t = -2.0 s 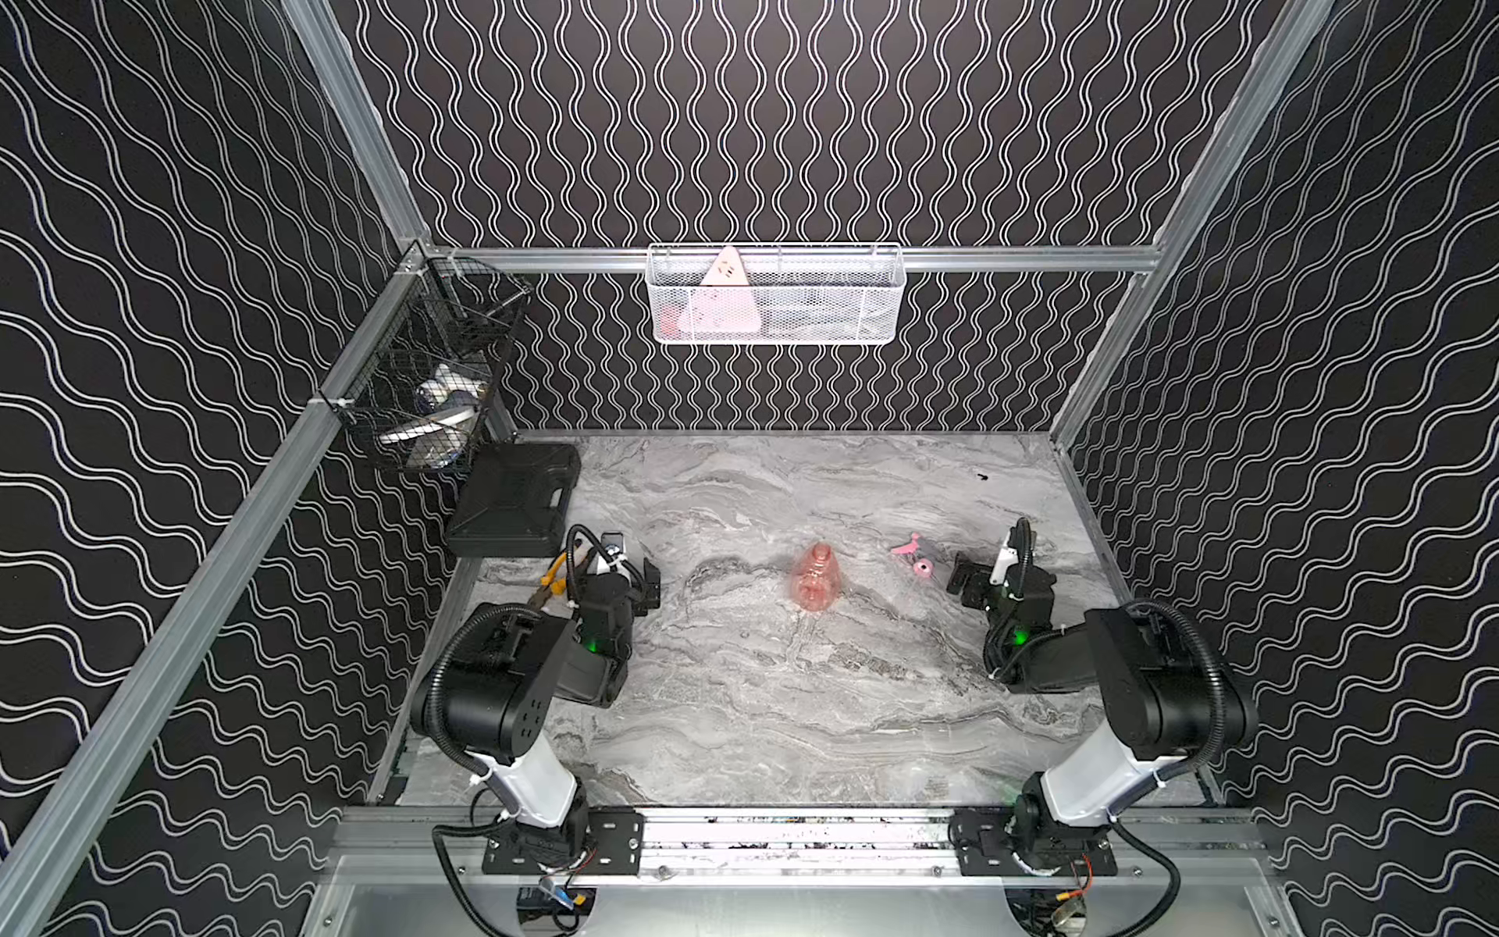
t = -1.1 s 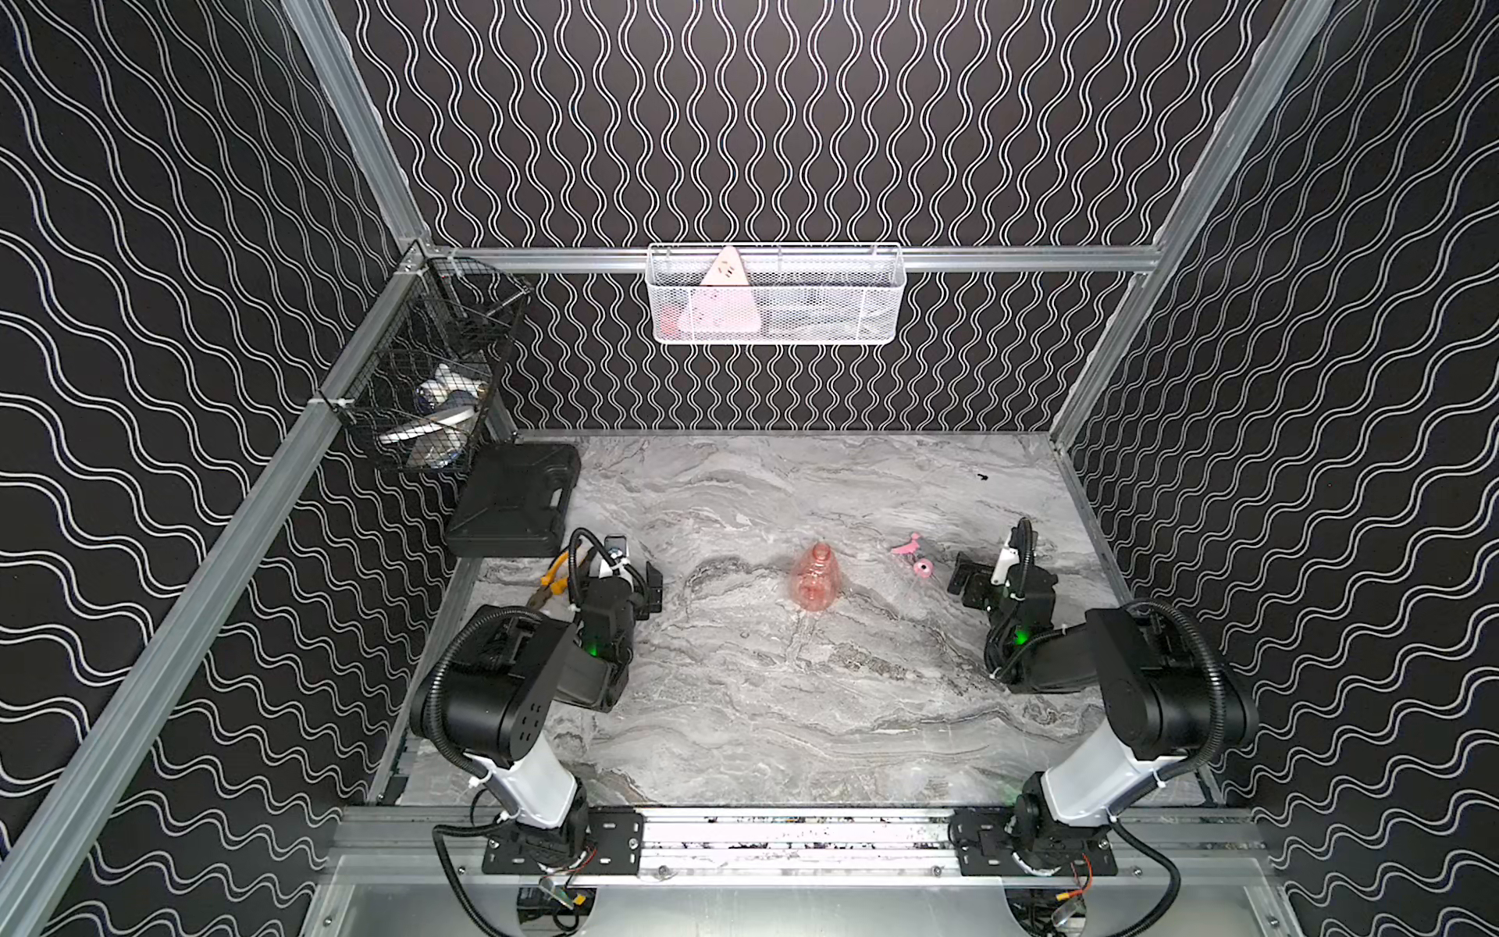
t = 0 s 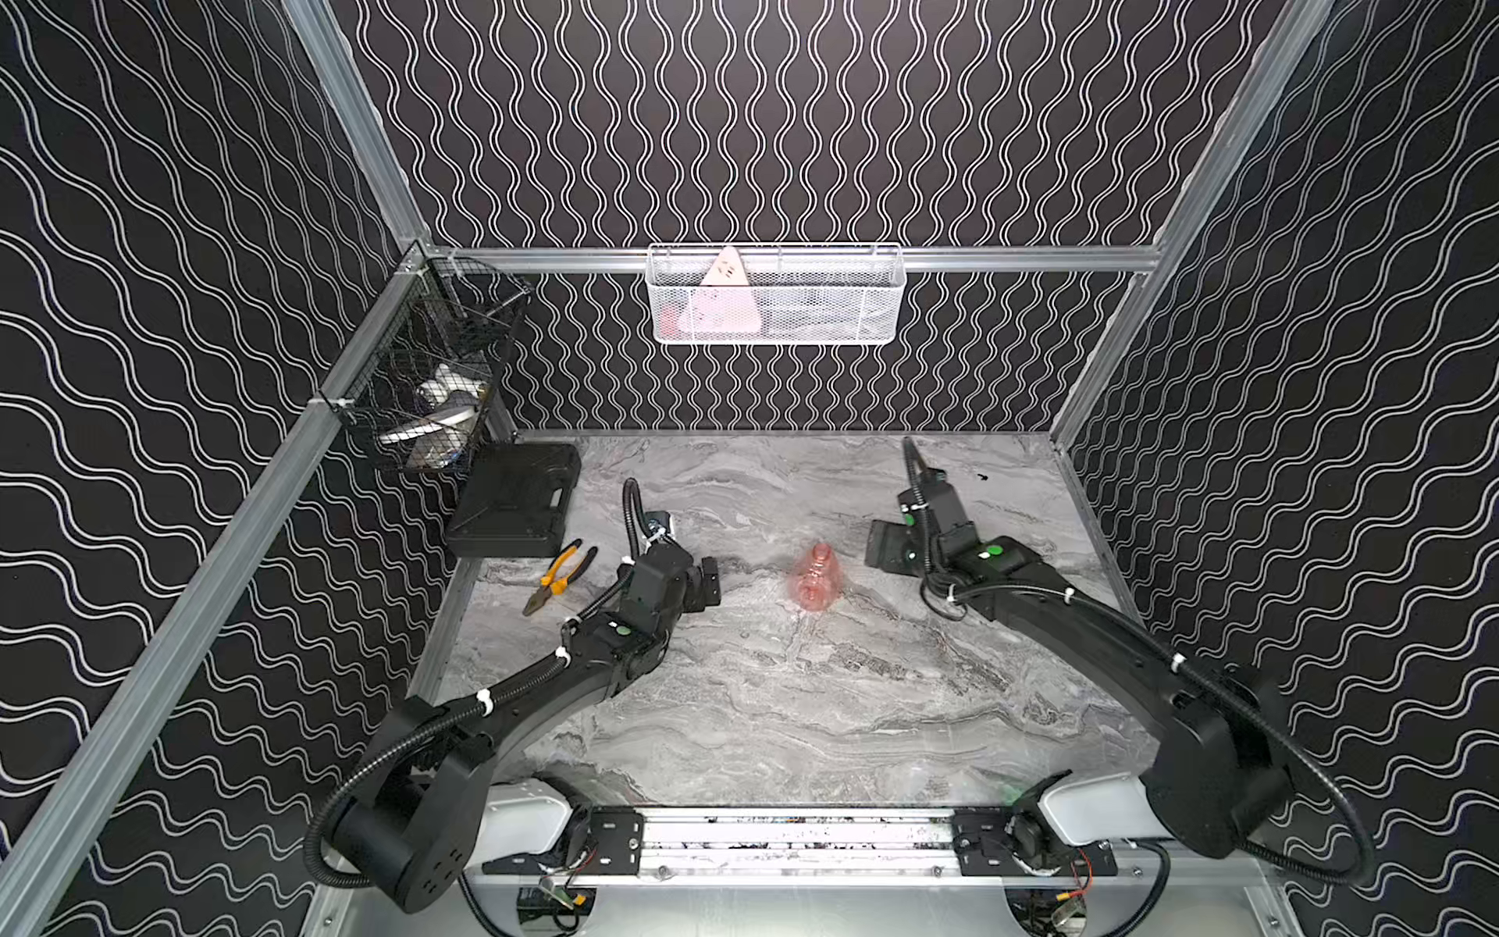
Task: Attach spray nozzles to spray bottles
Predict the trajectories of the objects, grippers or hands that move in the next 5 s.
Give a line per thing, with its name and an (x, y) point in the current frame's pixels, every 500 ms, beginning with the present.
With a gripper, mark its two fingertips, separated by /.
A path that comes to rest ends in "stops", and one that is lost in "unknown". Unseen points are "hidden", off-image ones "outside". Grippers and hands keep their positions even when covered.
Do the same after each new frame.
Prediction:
translucent pink bottle: (815, 576) (815, 576) (815, 576) (815, 576) (815, 576) (823, 576) (868, 563) (874, 551) (861, 556) (853, 560) (840, 562)
robot's left gripper: (652, 564)/(710, 561) (666, 595)/(720, 592) (682, 594)/(735, 594) (681, 591)/(734, 591) (681, 589)/(734, 590) (679, 590)/(731, 591) (749, 558)/(788, 576) (833, 555)/(862, 608) (826, 551)/(855, 601) stops
robot's right gripper: (872, 538)/(926, 548) (805, 558)/(852, 553) (803, 555)/(834, 551) (807, 556)/(833, 551) (808, 551)/(829, 547) (815, 551)/(832, 548) (891, 527)/(908, 530) (896, 518)/(909, 522) (881, 529)/(895, 532) (880, 530)/(895, 533) (865, 535)/(878, 538)

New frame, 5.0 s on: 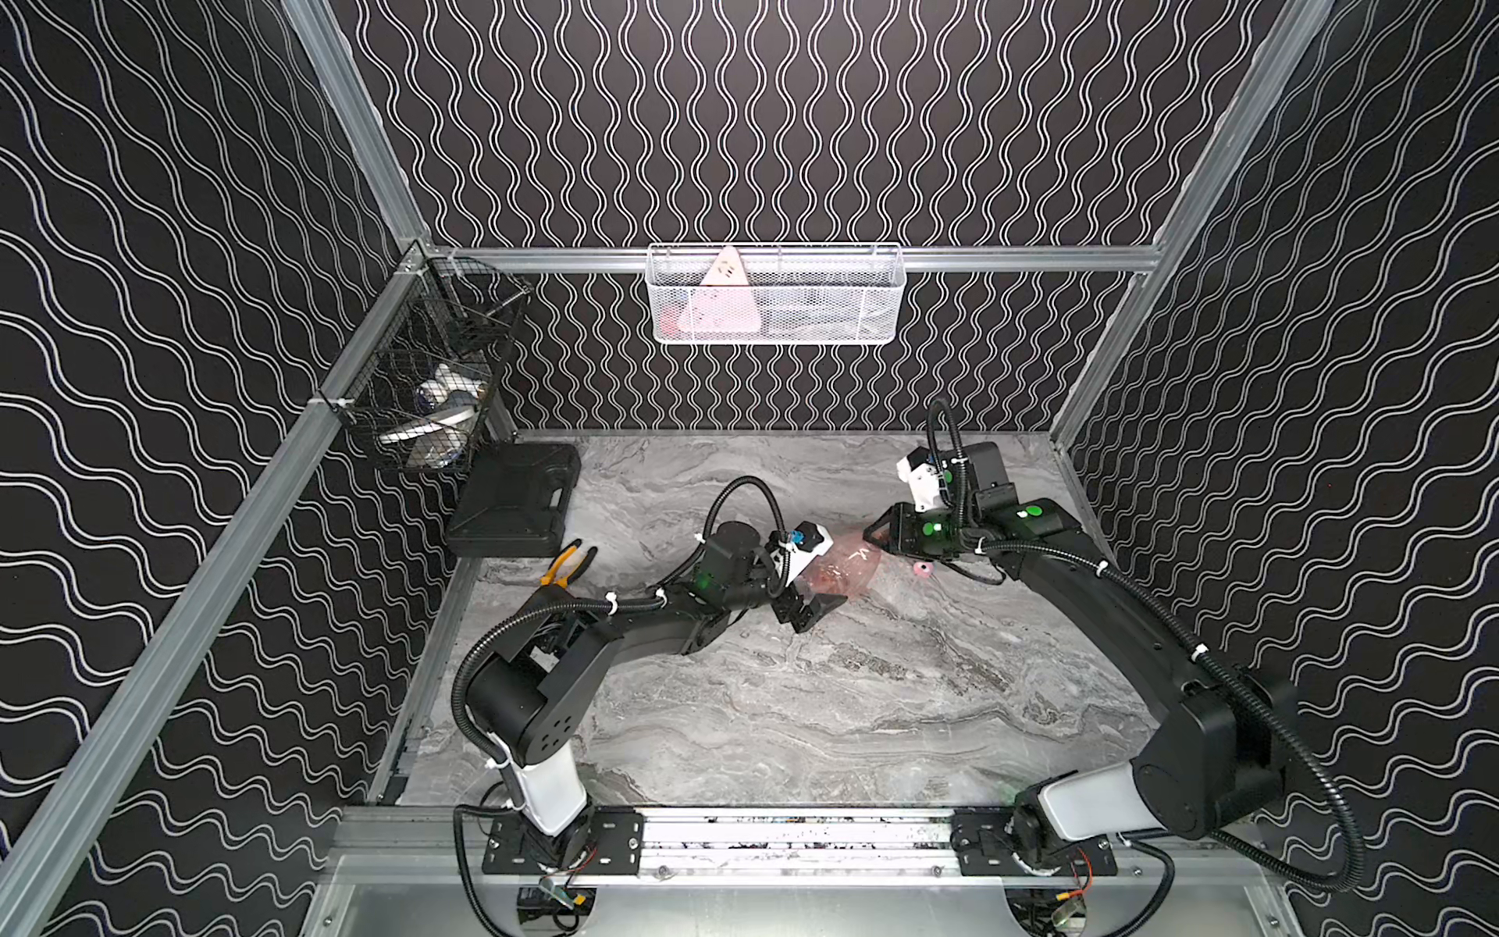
translucent pink bottle: (841, 562) (836, 562) (829, 565) (828, 565) (827, 565) (821, 567) (802, 589) (801, 599) (805, 599) (814, 595) (830, 588)
pink and grey spray nozzle: (921, 558) (921, 558) (921, 558) (921, 558) (921, 558) (921, 558) (921, 558) (921, 558) (921, 558) (919, 535) (916, 468)
robot's left gripper: (817, 550)/(844, 599) (813, 553)/(839, 596) (816, 548)/(843, 596) (818, 553)/(844, 601) (820, 556)/(842, 597) (807, 558)/(833, 596) (785, 586)/(818, 619) (784, 596)/(816, 629) (788, 594)/(820, 628) (797, 594)/(828, 629) (822, 587)/(844, 621)
robot's right gripper: (865, 535)/(879, 538) (862, 533)/(875, 536) (855, 536)/(868, 539) (853, 531)/(865, 534) (853, 529)/(865, 532) (852, 515)/(885, 523) (936, 548)/(961, 560) (928, 556)/(952, 569) (916, 564)/(934, 574) (922, 559)/(934, 565) (916, 473)/(931, 478)

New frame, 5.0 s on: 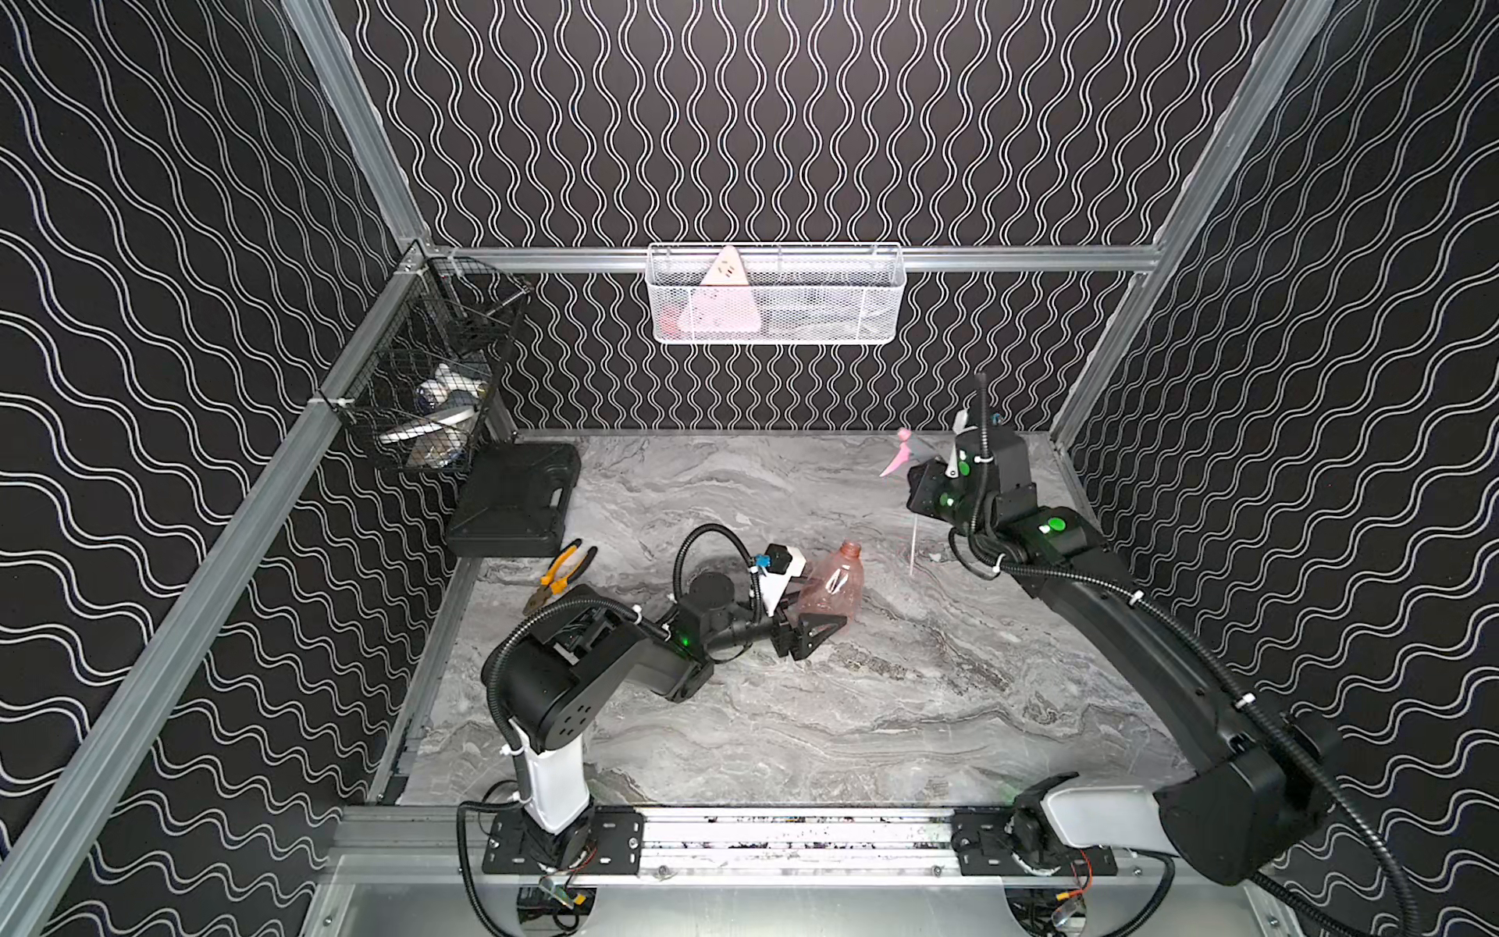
translucent pink bottle: (831, 588) (831, 593) (827, 590) (827, 590) (828, 589) (829, 582) (827, 566) stops
pink and grey spray nozzle: (916, 464) (888, 443) (874, 436) (865, 431) (863, 433) (853, 454) (838, 483) (844, 484) (847, 491) (850, 498) hidden
robot's left gripper: (823, 587)/(844, 621) (825, 593)/(842, 627) (821, 590)/(840, 624) (821, 588)/(840, 623) (821, 590)/(839, 624) (822, 584)/(841, 619) (823, 549)/(847, 585) (820, 545)/(844, 583) (817, 548)/(842, 585) (813, 556)/(842, 594) (804, 551)/(837, 586)
robot's right gripper: (913, 473)/(928, 477) (887, 452)/(901, 457) (871, 447)/(884, 452) (859, 447)/(872, 452) (863, 438)/(877, 443) (851, 461)/(864, 465) (834, 490)/(849, 492) (842, 488)/(873, 489) (844, 477)/(891, 478) (836, 468)/(885, 467) (834, 501)/(872, 498)

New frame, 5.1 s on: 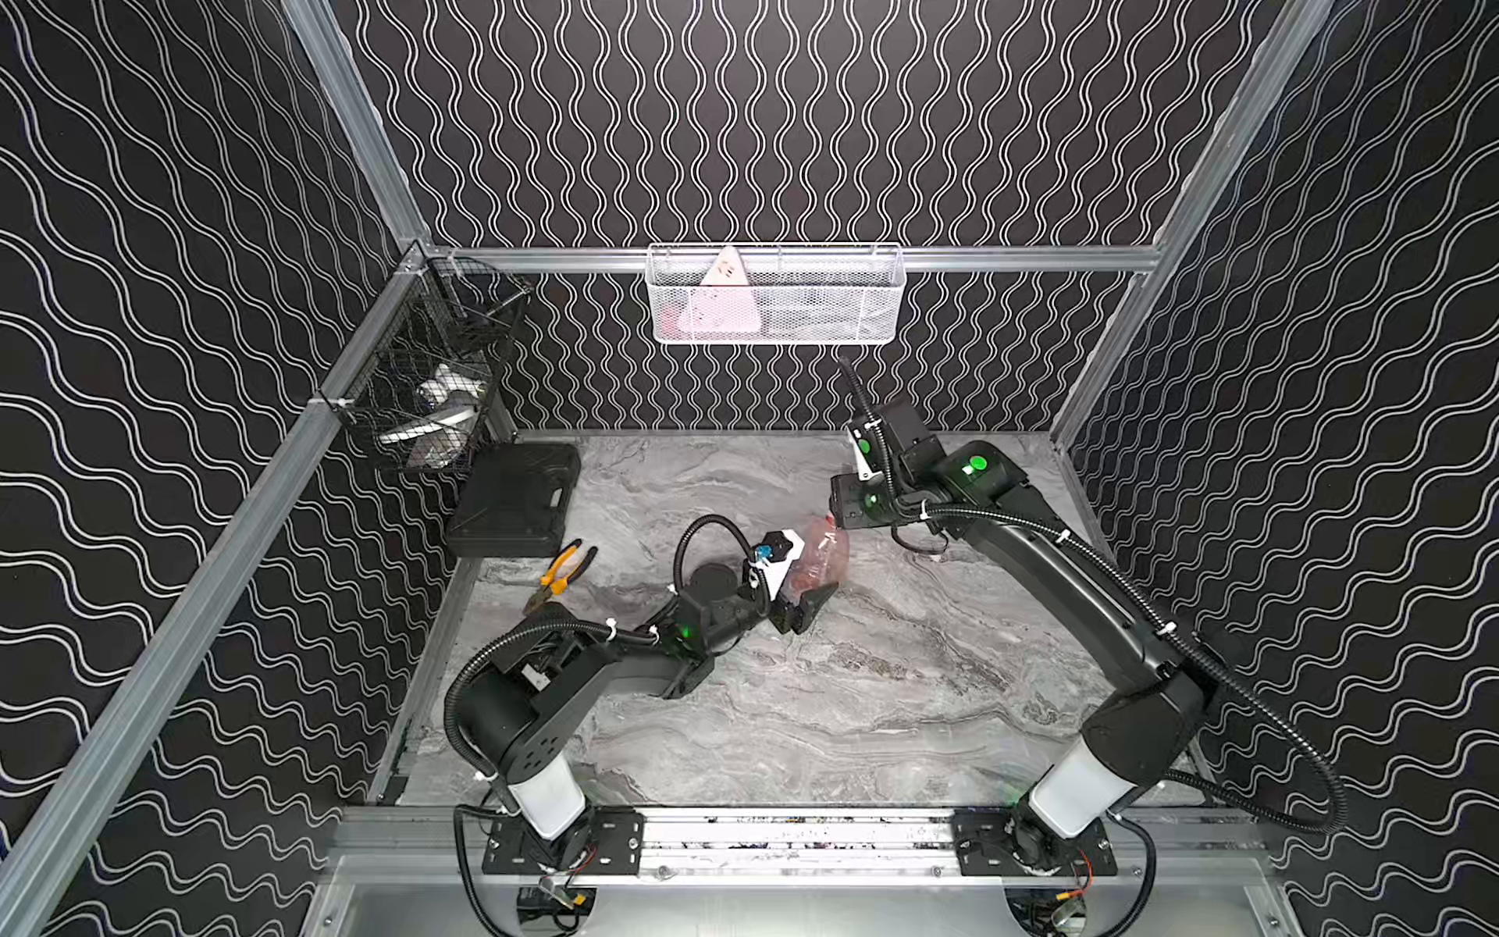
robot's right gripper: (832, 504)/(870, 500) (827, 495)/(845, 494) (838, 494)/(850, 494) (833, 487)/(844, 489) (828, 477)/(840, 480) (838, 492)/(851, 498) (830, 484)/(886, 500) (866, 433)/(915, 450) (823, 457)/(853, 474) (819, 481)/(850, 493) (838, 476)/(878, 486)

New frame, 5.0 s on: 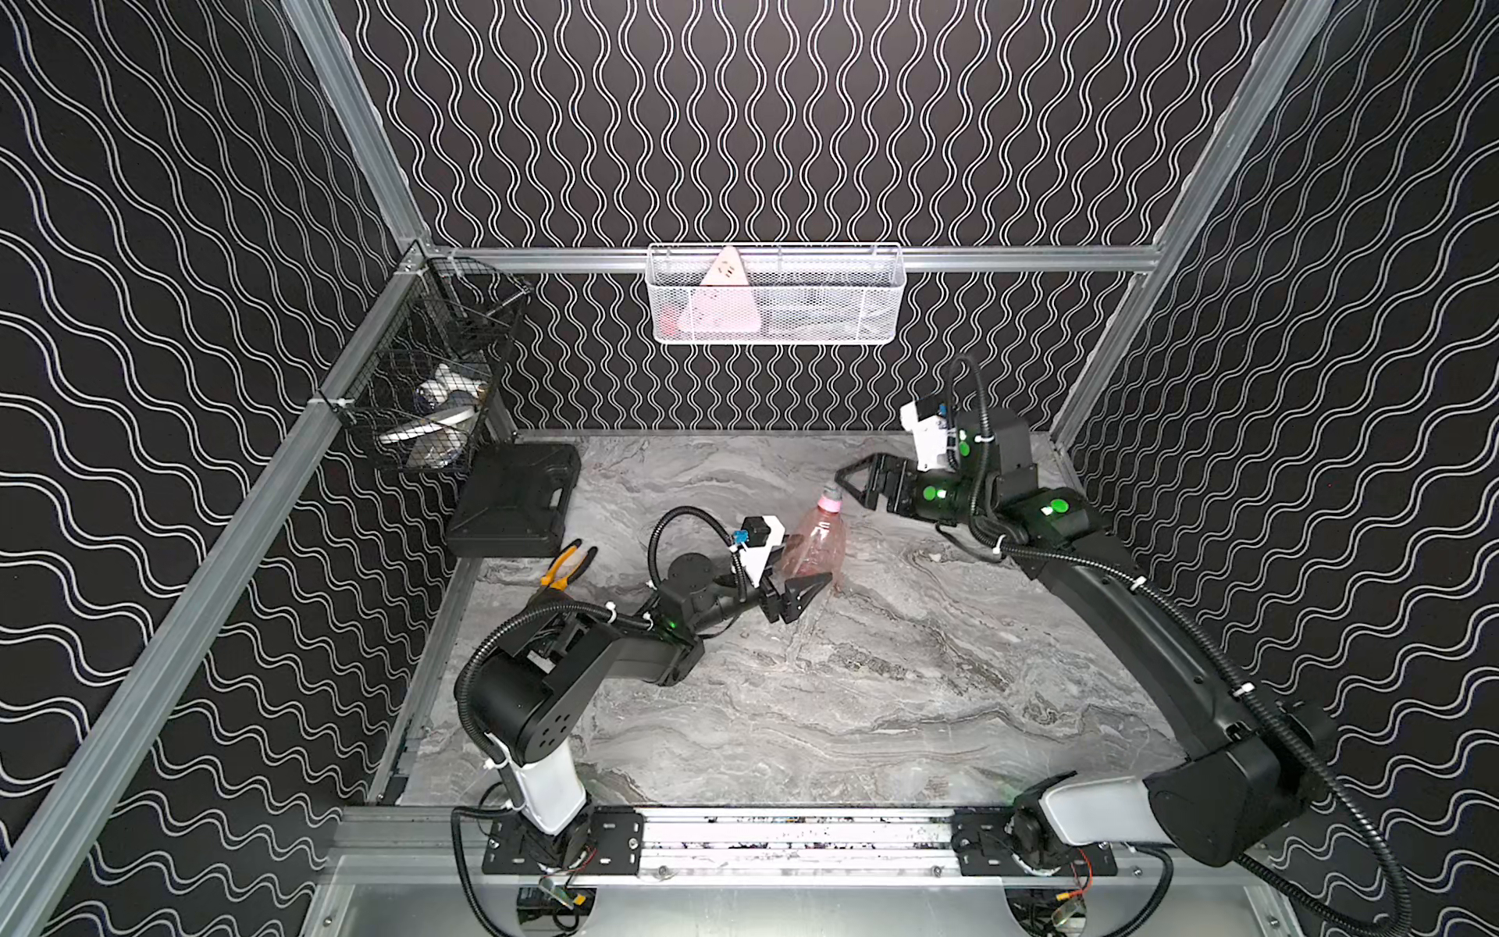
robot's right gripper: (837, 476)/(878, 486) (821, 469)/(865, 472) (835, 488)/(879, 488) (838, 488)/(843, 489) (849, 511)/(858, 518) (851, 486)/(897, 518) (859, 437)/(900, 452) (834, 461)/(859, 464) (825, 474)/(844, 473) (817, 490)/(837, 486) (817, 491)/(829, 488)

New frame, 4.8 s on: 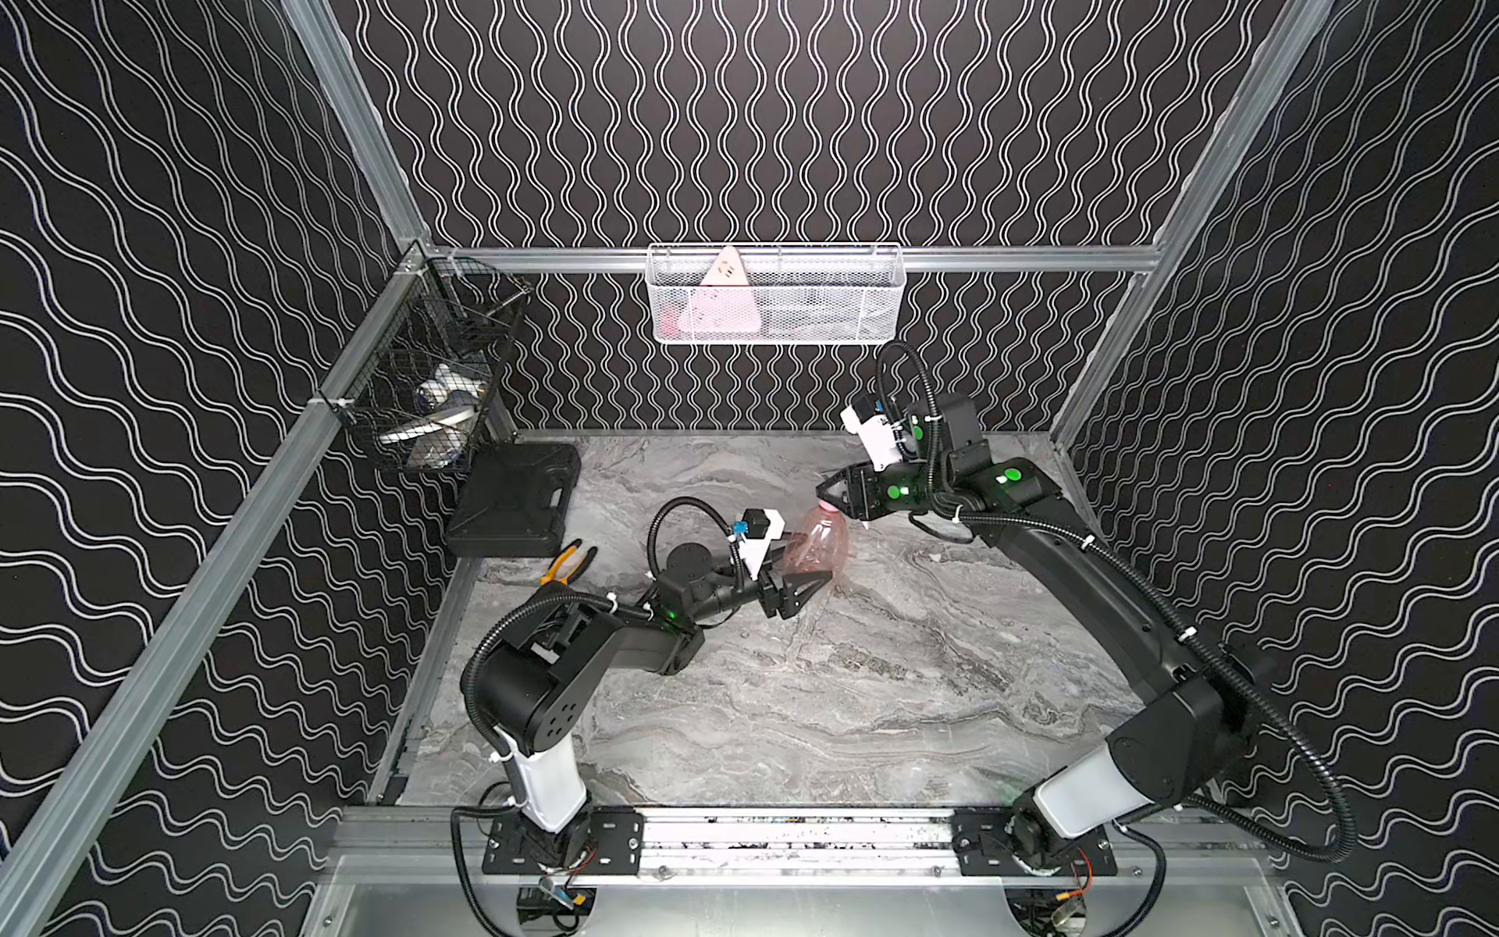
robot's right gripper: (816, 492)/(832, 488) (813, 492)/(826, 488) (811, 490)/(827, 491) (827, 505)/(840, 513) (828, 485)/(882, 510) (874, 457)/(931, 465) (831, 484)/(874, 490) (779, 490)/(825, 492) (781, 448)/(832, 458) (825, 459)/(874, 459) (773, 462)/(821, 459)

